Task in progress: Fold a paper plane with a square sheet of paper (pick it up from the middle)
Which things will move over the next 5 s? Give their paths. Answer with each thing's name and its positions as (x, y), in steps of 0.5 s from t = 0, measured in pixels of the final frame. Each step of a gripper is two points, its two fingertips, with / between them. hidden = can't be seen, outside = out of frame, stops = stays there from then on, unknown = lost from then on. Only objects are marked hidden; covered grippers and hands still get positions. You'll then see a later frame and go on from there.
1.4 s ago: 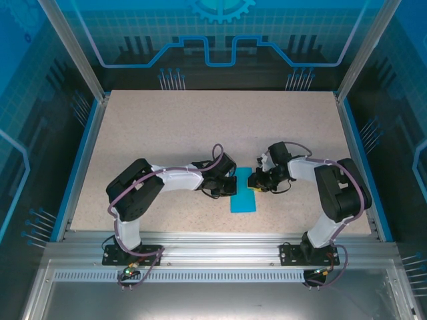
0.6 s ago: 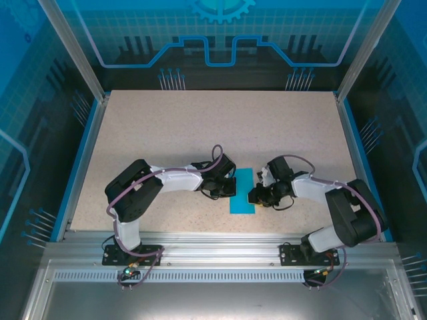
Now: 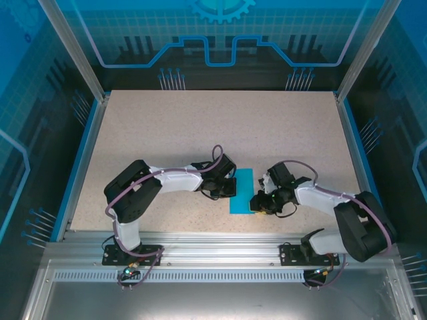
robot's left gripper: (233, 195)/(233, 195) (232, 187)/(234, 187) (222, 186)/(226, 186) (221, 184)/(225, 183) (218, 191)/(223, 190) (219, 192)/(224, 190) (221, 193)/(226, 191) (224, 193)/(229, 191) (224, 193)/(229, 192) (224, 194)/(230, 192) (227, 197)/(234, 195)
robot's right gripper: (250, 209)/(255, 211) (254, 191)/(265, 193) (251, 194)/(262, 195) (248, 196)/(259, 196) (246, 201)/(257, 200) (246, 196)/(253, 196) stops

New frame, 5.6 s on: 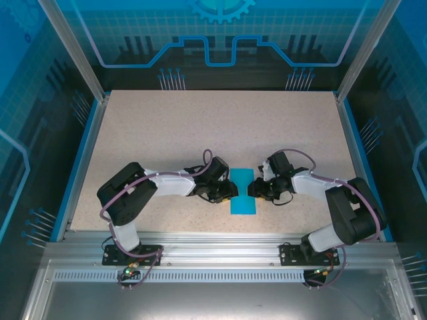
robot's left gripper: (230, 198)/(236, 196) (229, 199)/(235, 196) (227, 198)/(234, 195) (227, 203)/(235, 199) (227, 210)/(235, 207) (230, 212)/(238, 208) (232, 209)/(239, 205) (234, 196)/(240, 193) (237, 190)/(238, 190) (239, 187)/(239, 186) (239, 189)/(243, 186)
robot's right gripper: (248, 194)/(255, 196) (249, 194)/(255, 196) (251, 195)/(255, 196) (251, 194)/(255, 196) (251, 194)/(255, 196) (251, 194)/(255, 196) (251, 194)/(255, 196) (250, 194)/(255, 196) (252, 188)/(262, 190) (239, 204)/(250, 199) (236, 206)/(249, 197)

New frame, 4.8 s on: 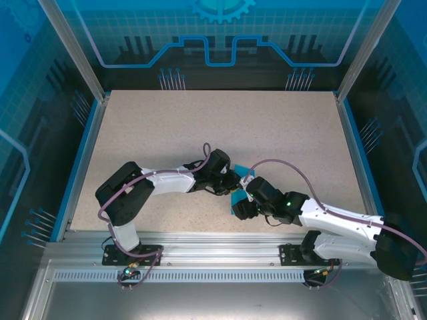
robot's left gripper: (238, 189)/(242, 186) (241, 186)/(245, 184) (240, 187)/(244, 185) (239, 188)/(244, 185) (225, 186)/(235, 181) (228, 191)/(236, 189) (235, 193)/(242, 191) (238, 195)/(243, 193) stops
robot's right gripper: (236, 207)/(249, 198) (235, 210)/(249, 200) (240, 205)/(249, 199) (245, 203)/(245, 203) (245, 198)/(245, 198) (250, 200)/(250, 200) (249, 198)/(250, 198) (248, 198)/(252, 198) (250, 200)/(255, 200) stops

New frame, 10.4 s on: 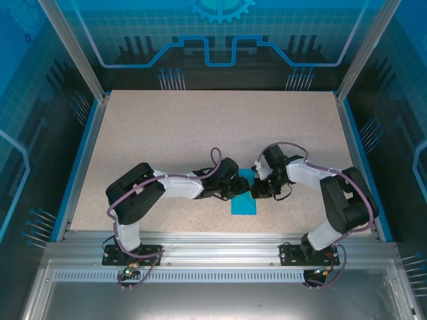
robot's right gripper: (252, 197)/(252, 197) (252, 197)/(252, 197) (252, 197)/(253, 197) (253, 195)/(259, 195) (250, 204)/(250, 204) (251, 210)/(251, 210) (254, 212)/(255, 213) (261, 213)/(263, 213) (254, 211)/(255, 211) (257, 211)/(258, 211) (255, 211)/(255, 211)

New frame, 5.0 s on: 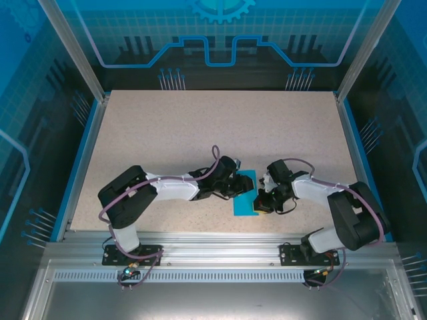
robot's left gripper: (247, 190)/(253, 188) (248, 200)/(252, 197) (242, 195)/(247, 193) (230, 184)/(235, 182) (238, 185)/(243, 184) (241, 194)/(244, 193) stops
robot's right gripper: (255, 211)/(255, 211) (252, 210)/(252, 210) (252, 210)/(252, 210) (252, 209)/(252, 209) (251, 209)/(251, 209) (252, 207)/(252, 207) (245, 205)/(245, 205) (253, 211)/(254, 211) (258, 210)/(264, 212) (251, 203)/(259, 206) (250, 203)/(256, 205)

